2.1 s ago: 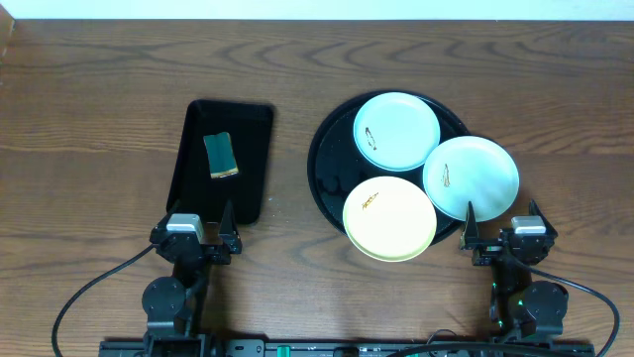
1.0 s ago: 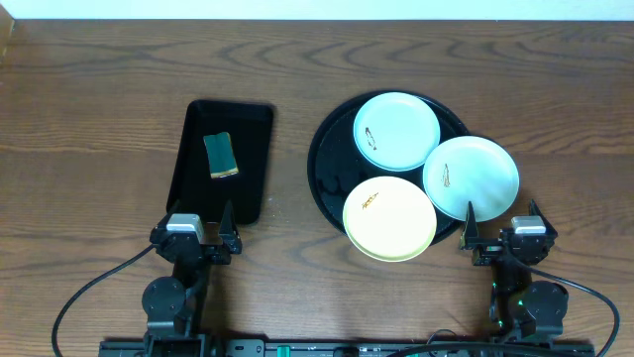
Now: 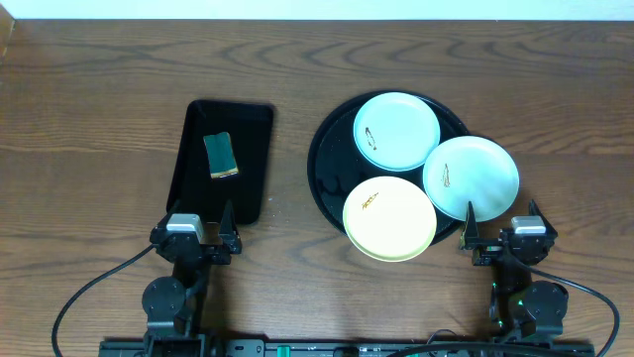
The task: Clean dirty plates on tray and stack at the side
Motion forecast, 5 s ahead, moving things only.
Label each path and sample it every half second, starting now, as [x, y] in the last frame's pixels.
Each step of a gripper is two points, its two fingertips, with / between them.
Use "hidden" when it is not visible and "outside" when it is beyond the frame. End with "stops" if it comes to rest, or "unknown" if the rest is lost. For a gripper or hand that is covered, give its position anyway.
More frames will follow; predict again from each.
yellow plate: [389, 218] [389, 218] [389, 218] [389, 218] [389, 218] [389, 218] [389, 218] [389, 218] [387, 217] [379, 214] [373, 211]
robot's left gripper: [182, 203]/[228, 204] [182, 203]/[228, 204] [182, 203]/[228, 204] [182, 203]/[228, 204] [182, 203]/[228, 204] [185, 204]/[231, 206] [189, 189]/[237, 188] [201, 197]/[246, 191] stops
robot's right gripper: [469, 203]/[525, 202] [469, 203]/[525, 202] [469, 203]/[525, 202] [469, 203]/[526, 201] [468, 201]/[519, 204] [485, 193]/[544, 196] [449, 188]/[459, 190] [404, 241]/[429, 248] [413, 240]/[425, 245] [417, 240]/[417, 240] [413, 204]/[413, 204]

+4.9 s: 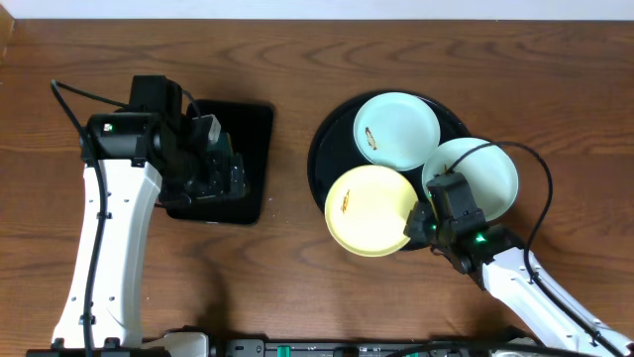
yellow plate: [371, 210] [376, 214] [379, 215] [380, 203] [383, 198] [385, 200] [384, 205] stops
robot's left gripper: [201, 195]/[246, 189] [201, 193]/[246, 187] [201, 192]/[246, 186] [201, 192]/[246, 186] [192, 172]/[237, 164] [205, 151]/[242, 143] [209, 150]/[237, 144] [207, 174]/[238, 168] [207, 166]/[238, 159] [220, 161]/[223, 160] [220, 124]/[222, 124]
robot's right gripper: [414, 215]/[414, 215] [421, 213]/[424, 214] [416, 219]/[429, 221] [418, 212]/[418, 212] [427, 185]/[427, 185] [428, 188]/[428, 188] [426, 193]/[426, 193] stops

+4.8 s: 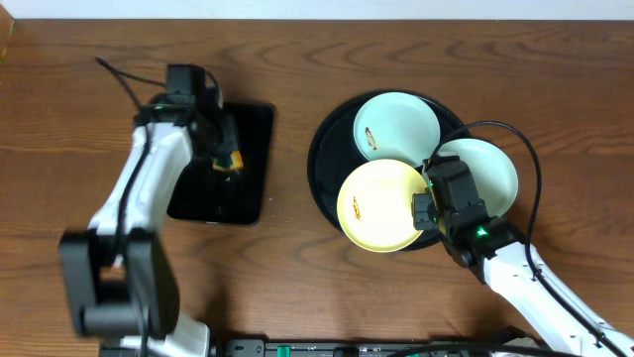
green and yellow sponge: [226, 149] [220, 142] [220, 147] [221, 148] [221, 149] [231, 147] [254, 145] [285, 150] [323, 163] [361, 176] [365, 180]
yellow plate: [383, 205] [382, 206] [374, 215] [376, 215] [375, 206] [382, 196] [388, 190] stops
robot's left gripper: [225, 143]/[227, 143] [221, 136]/[223, 136] [221, 143]/[223, 142] [221, 145]/[224, 145] [221, 145]/[224, 145] [225, 142]/[228, 141] [247, 138]/[249, 138] [305, 145]/[307, 145] [357, 164]/[359, 165] [362, 169]/[363, 170] [366, 177]/[367, 178]
robot's right gripper: [426, 193]/[426, 193] [426, 193]/[426, 193] [419, 208]/[419, 208] [412, 214]/[422, 216] [411, 210]/[411, 210] [422, 179]/[422, 179] [427, 167]/[427, 167] [427, 175]/[427, 175] stops

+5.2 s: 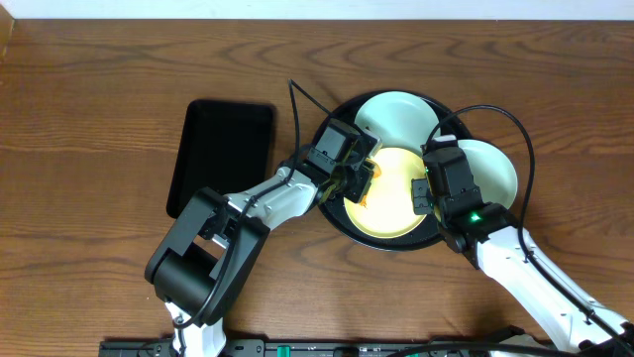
green and yellow sponge: [367, 181] [371, 190] [381, 198] [369, 150] [356, 178] [284, 136] [233, 147] [230, 156] stops
yellow plate: [388, 192] [390, 194] [390, 194] [387, 192] [385, 193] [382, 194] [381, 194] [381, 195] [396, 170] [399, 164] [389, 179]
light blue plate: [469, 181] [469, 181] [469, 181] [469, 181] [469, 181] [469, 181] [469, 181] [469, 181] [469, 181] [472, 184] [482, 191]
robot's left gripper: [367, 178]/[369, 179] [376, 186]/[377, 187] [389, 194]/[390, 195] [377, 145]/[378, 145] [360, 172]/[362, 172] [300, 131]/[302, 131] [224, 147]/[242, 145] [211, 153]/[247, 148] stops
robot's right gripper: [429, 177]/[429, 177] [430, 177]/[430, 177] [431, 177]/[431, 177] [428, 178]/[428, 178] [428, 180]/[428, 180] [425, 184]/[425, 184] [425, 184]/[425, 184] [425, 185]/[425, 185] [432, 169]/[432, 169] [417, 141]/[417, 141] [401, 146]/[401, 146]

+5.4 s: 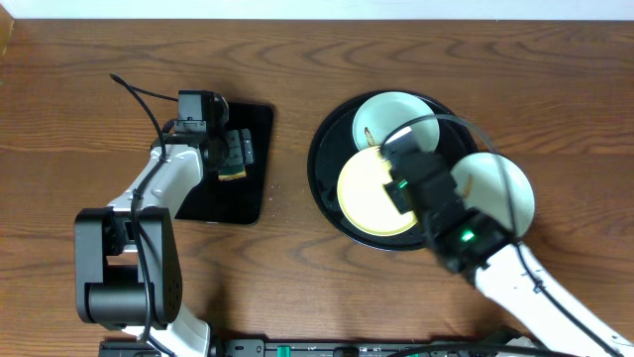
yellow plate: [381, 190] [382, 190] [382, 190] [379, 192] [374, 198] [419, 147] [502, 139] [549, 135] stops
light blue plate: [395, 131] [395, 131] [395, 131] [395, 131] [395, 131] [395, 131] [395, 131] [395, 131] [395, 131] [393, 137] [386, 153]
light blue plate: [489, 196] [516, 211] [532, 220] [532, 220] [532, 220] [532, 220] [532, 220] [532, 223] stops
robot's right gripper: [399, 159]/[409, 154] [427, 174]/[439, 172] [414, 188]/[424, 186] [416, 182]/[425, 180] [411, 183]/[411, 183] [501, 114]/[501, 114] [599, 143]/[599, 143] [569, 152]/[587, 162] [499, 119]/[516, 122] [429, 123]/[447, 120] [432, 135]/[432, 135]

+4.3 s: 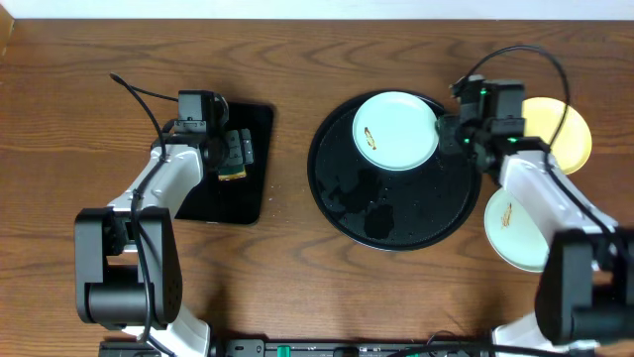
light blue plate: [395, 131] [389, 147] [382, 163] [373, 172] [366, 172] [379, 163] [401, 152] [409, 158] [405, 158] [398, 161] [392, 164]
robot's right gripper: [435, 124]/[455, 121] [430, 130]/[438, 129] [436, 152]/[436, 152] [408, 168]/[414, 170] [405, 149]/[416, 147] [400, 150]/[400, 150] [451, 152]/[451, 152] [438, 158]/[463, 157] [437, 160]/[450, 159] [435, 158]/[435, 158] [428, 162]/[433, 161]

